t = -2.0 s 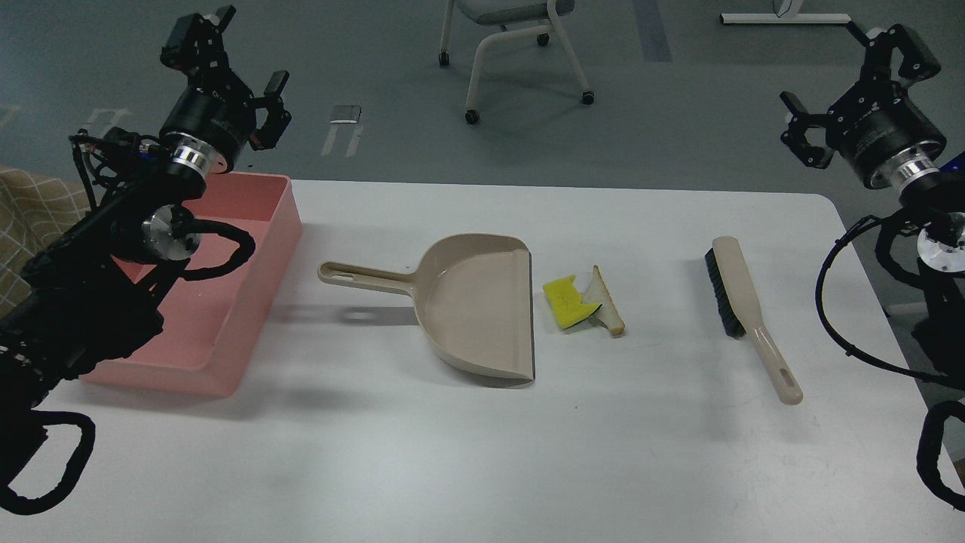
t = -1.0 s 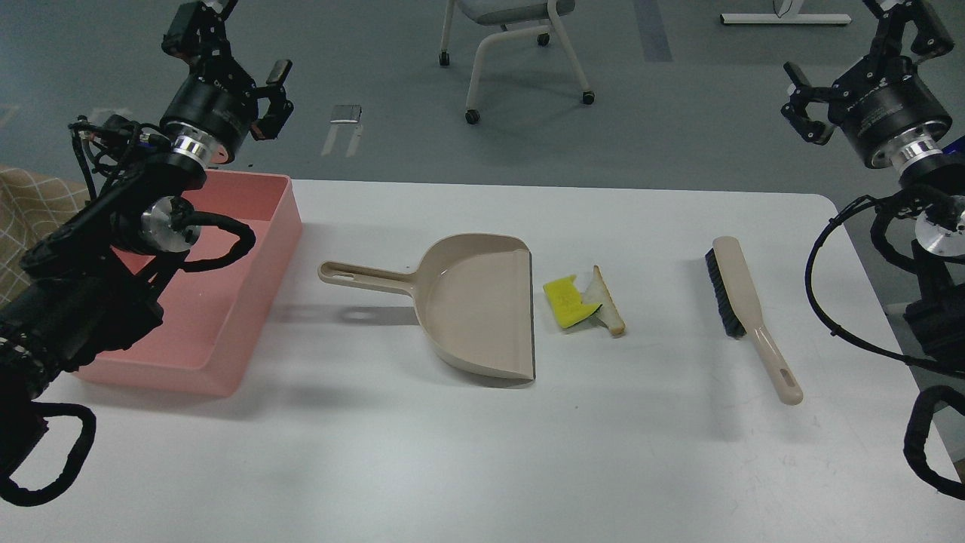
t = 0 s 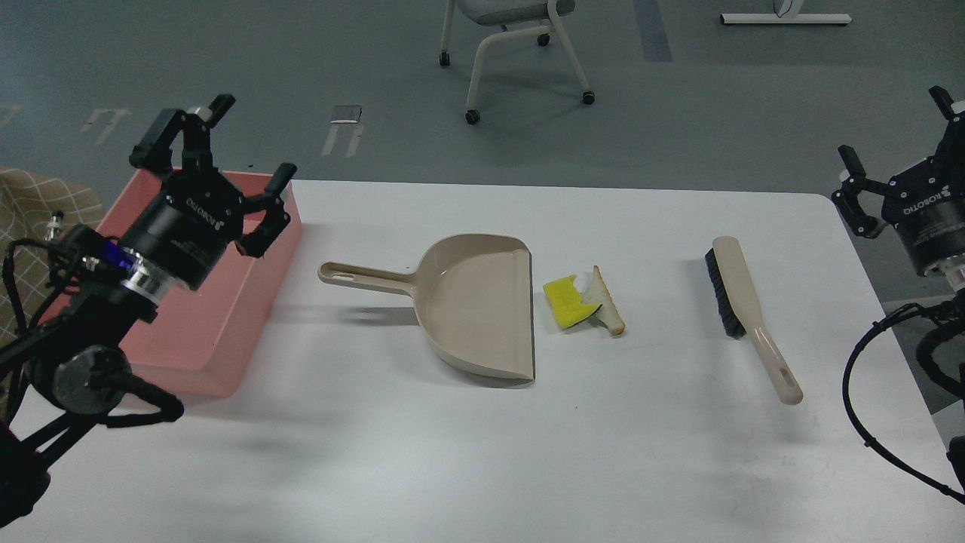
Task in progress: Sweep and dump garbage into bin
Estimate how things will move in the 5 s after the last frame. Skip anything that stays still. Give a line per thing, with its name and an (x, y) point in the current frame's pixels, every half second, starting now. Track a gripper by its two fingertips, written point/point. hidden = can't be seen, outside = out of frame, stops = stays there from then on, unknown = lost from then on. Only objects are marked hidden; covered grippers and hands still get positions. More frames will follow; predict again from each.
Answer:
beige dustpan: (458, 302) (458, 302) (458, 302) (458, 302) (458, 302) (458, 297) (458, 297) (459, 297) (463, 293) (475, 286) (486, 280)
robot's left gripper: (228, 91)/(288, 153) (259, 220)/(308, 273) (353, 254)/(385, 303) (361, 248)/(384, 296) (376, 248)/(392, 289) (374, 249)/(388, 285) (366, 249)/(380, 285) (368, 244)/(378, 271) (375, 241)/(384, 267) (380, 243)/(384, 256) (382, 249)/(385, 259)
robot's right gripper: (940, 85)/(852, 138) outside/(884, 176) outside/(888, 176) outside/(903, 183) outside/(901, 183) outside/(896, 187) outside/(896, 193) outside/(895, 197) outside/(892, 197) outside/(892, 200) outside/(891, 205)

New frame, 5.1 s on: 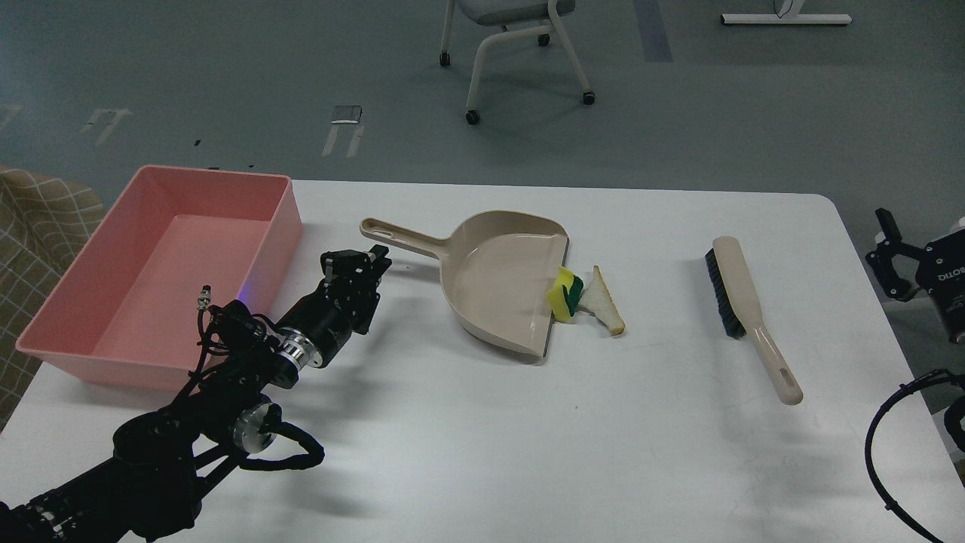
beige dustpan: (488, 279) (490, 279) (490, 279) (490, 279) (491, 275) (498, 251) (503, 268) (509, 279) (506, 278) (508, 270) (503, 267)
yellow and green sponge: (565, 294) (567, 294) (567, 294) (567, 294) (573, 290) (627, 260) (680, 237) (692, 232) stops
triangular bread slice: (603, 302) (603, 302) (603, 302) (603, 302) (605, 301) (618, 296) (623, 292) stops
robot's left gripper: (382, 249)/(385, 259) (372, 224)/(382, 259) (387, 213)/(392, 251) (398, 206)/(401, 245) (403, 203)/(405, 226) (410, 219)/(410, 225) (421, 219)/(421, 222) (427, 232)/(426, 235) (419, 237)/(418, 240) (427, 227)/(427, 230) (420, 222)/(420, 225)
robot's right gripper: outside/(892, 206) outside/(892, 206) outside/(895, 212) outside/(895, 213) outside/(895, 213) outside/(894, 213) outside/(915, 211) outside (814, 311)/(852, 339) (786, 332)/(827, 357) (757, 349)/(775, 358)

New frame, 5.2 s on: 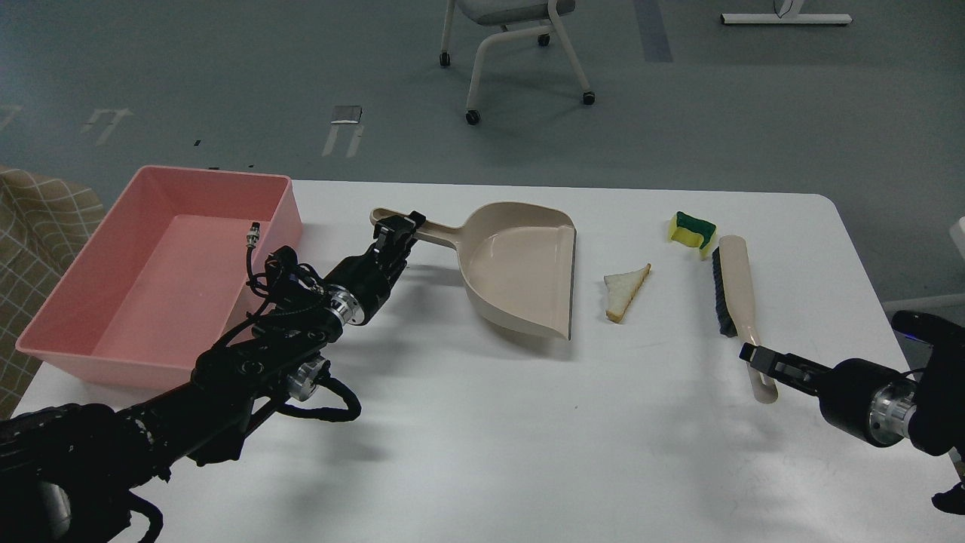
beige dustpan: (501, 265) (501, 265) (500, 264) (495, 262) (494, 260) (495, 258) (487, 264) (485, 267) (479, 271) (473, 273) (471, 273)
yellow and green sponge: (692, 232) (691, 231) (688, 231) (688, 231) (665, 233) (634, 237) (551, 241) (504, 236) (566, 227) (573, 224) (574, 223)
triangular bread slice: (624, 291) (624, 291) (624, 291) (624, 291) (624, 291) (624, 291) (587, 300) hidden (588, 302) (583, 300) (497, 292)
beige hand brush: (740, 311) (735, 311) (735, 311) (772, 278) (741, 270) (680, 277) (602, 275) (552, 255) (623, 257) (637, 314) (552, 275)
robot's left gripper: (418, 221)/(418, 225) (418, 221)/(417, 224) (418, 221)/(417, 224) (411, 217)/(410, 221) (414, 226)/(414, 229) (413, 215)/(413, 218) (406, 222)/(406, 225) (405, 226)/(404, 229) (398, 226)/(398, 230) (391, 230)/(391, 233) (388, 229)/(388, 233)
robot's right gripper: (742, 352)/(761, 359) (738, 354)/(757, 361) (741, 358)/(746, 359) (780, 330)/(780, 330) (801, 303)/(801, 303) (694, 326)/(694, 326) (611, 324)/(611, 324) (566, 319)/(566, 319) (635, 300)/(636, 300) (660, 377)/(661, 378) (570, 332)/(570, 332)

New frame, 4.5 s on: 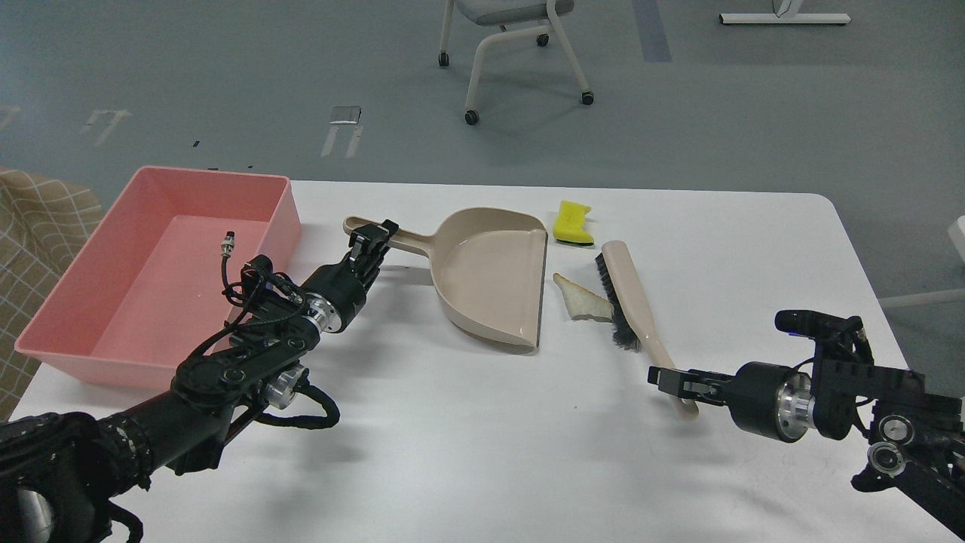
beige dustpan: (472, 273) (470, 273) (474, 271) (472, 270) (468, 267) (463, 263) (461, 260) (456, 259) (453, 249) (449, 217) (426, 144)
yellow and green sponge: (573, 223) (574, 223) (574, 223) (574, 223) (574, 223) (573, 221) (547, 224) (483, 232) (463, 230) (456, 200) (432, 128)
triangular bread slice: (582, 300) (487, 291) (491, 289) (490, 288) (487, 285) (481, 281) (480, 278) (473, 276) (462, 271) (456, 242) (435, 174)
beige hand brush: (638, 320) (543, 270) (643, 219) (655, 214) (624, 224) (617, 240) (591, 253) (528, 254) (567, 247) (669, 246) (764, 294)
robot's left gripper: (390, 230)/(390, 233) (388, 229)/(388, 232) (393, 228)/(393, 231) (392, 224)/(391, 227) (387, 224)/(386, 227) (382, 221)/(381, 224) (380, 218)/(379, 222) (375, 217)/(375, 221) (372, 212)/(371, 216) (364, 197)/(364, 200) (326, 116)/(326, 120)
robot's right gripper: (655, 378)/(656, 378) (564, 330)/(565, 330) (613, 269)/(614, 269) (671, 271)/(671, 271) (622, 278)/(623, 278) (622, 287)/(622, 287) (602, 301)/(603, 301) (539, 315)/(539, 315) (564, 300)/(564, 300) (676, 297)/(676, 297) (778, 349)/(780, 350)

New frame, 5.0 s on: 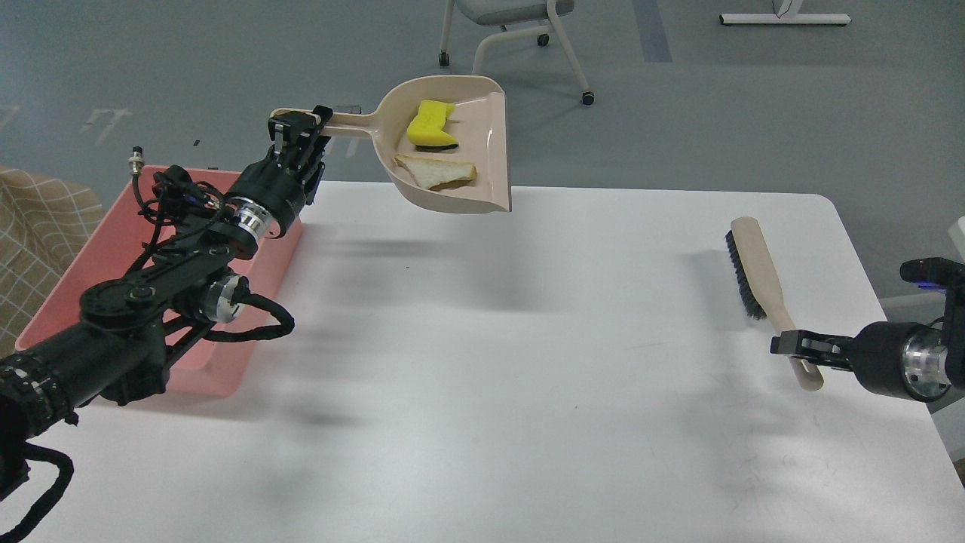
beige dustpan: (425, 142) (306, 166) (186, 190) (110, 221) (97, 177) (162, 178) (276, 196) (393, 209) (464, 252) (486, 284) (474, 288)
yellow and green sponge: (431, 125) (310, 149) (189, 173) (142, 206) (228, 255) (230, 273) (231, 272) hidden hidden (231, 271) (232, 271)
triangular bread slice: (434, 172) (315, 200) (195, 228) (119, 258) (129, 230) hidden hidden hidden hidden hidden hidden
beige hand brush: (767, 296) (756, 288) (745, 280) (742, 275) (729, 277) (741, 272) (766, 271) (786, 269) (787, 275) (788, 288) (796, 301)
robot's left gripper: (323, 114)/(324, 118) (192, 94)/(194, 99) (57, 128)/(60, 134) outside outside outside (111, 56)/(112, 62) (282, 170)/(285, 176) (410, 209)/(410, 214) (403, 239)/(401, 248) (382, 217)/(376, 258)
robot's right gripper: (778, 350)/(780, 350) (763, 341)/(765, 342) (752, 336)/(754, 337) (752, 328)/(754, 329) (740, 332)/(741, 333) (735, 324)/(737, 324) (759, 330)/(761, 331) (799, 324)/(800, 325) (801, 327)/(802, 327) (794, 343)/(796, 343) (808, 358)/(809, 359)

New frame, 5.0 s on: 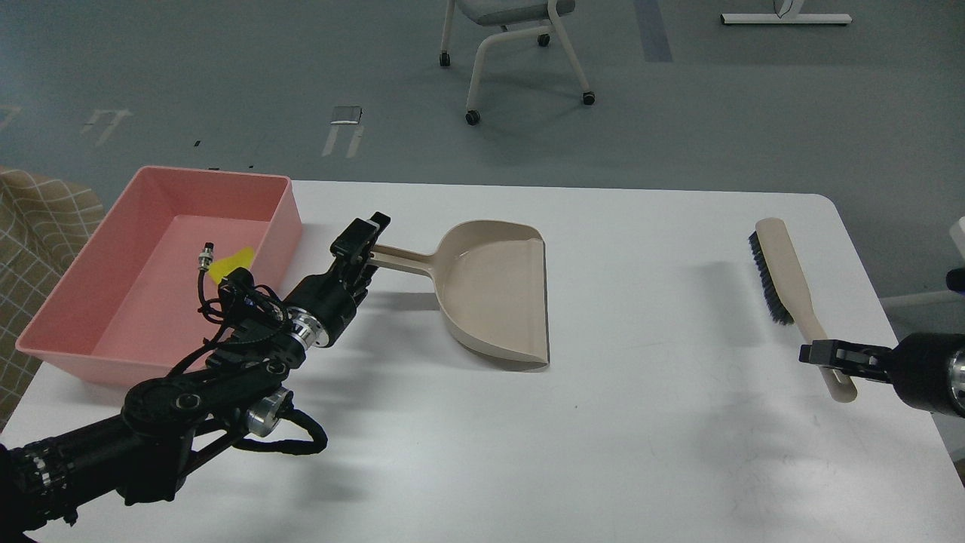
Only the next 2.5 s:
beige hand brush: (796, 302) (797, 307) (798, 313) (747, 331) (734, 335) (734, 335)
robot's left gripper: (381, 216)/(375, 258) (336, 190)/(334, 234) (279, 135)/(283, 183) (267, 119)/(276, 170) (219, 62)/(240, 120) (179, 8)/(222, 70)
robot's right gripper: (808, 358)/(810, 359) (812, 377)/(813, 378) (801, 371)/(823, 378) (797, 360)/(833, 370) (840, 130)/(878, 168) outside/(866, 59)

